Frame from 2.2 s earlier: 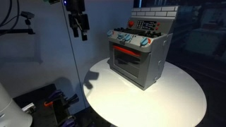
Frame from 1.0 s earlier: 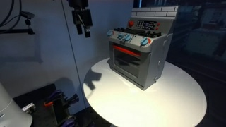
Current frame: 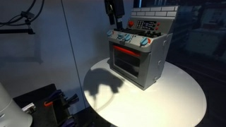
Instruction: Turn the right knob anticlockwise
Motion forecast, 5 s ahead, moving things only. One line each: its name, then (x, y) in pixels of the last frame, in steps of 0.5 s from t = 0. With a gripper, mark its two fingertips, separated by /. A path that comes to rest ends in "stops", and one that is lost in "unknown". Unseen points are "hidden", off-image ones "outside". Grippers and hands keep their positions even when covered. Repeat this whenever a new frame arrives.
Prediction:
black two-finger gripper: (112, 24)/(120, 29) (115, 25)/(123, 29) (122, 27)/(131, 32) (130, 33)/(140, 38) (133, 35)/(143, 42) (135, 36)/(144, 43) (136, 37)/(144, 44) (137, 38)/(145, 43) (139, 38)/(145, 43) (140, 39)/(146, 42) (142, 40)/(146, 42)

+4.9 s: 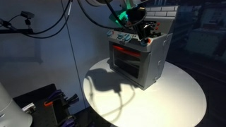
black two-finger gripper: (141, 40)/(146, 43) (143, 40)/(145, 42) (143, 41)/(145, 41) (143, 41)/(145, 41) (143, 41)/(146, 41) (144, 42)/(146, 41) (144, 42)/(146, 41) (142, 42)/(149, 39) (146, 38)/(165, 33) (143, 38)/(164, 33) (133, 36)/(154, 36)

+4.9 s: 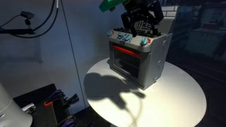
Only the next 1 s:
black two-finger gripper: (135, 36)/(156, 35) (119, 37)/(138, 38) (102, 35)/(119, 39)

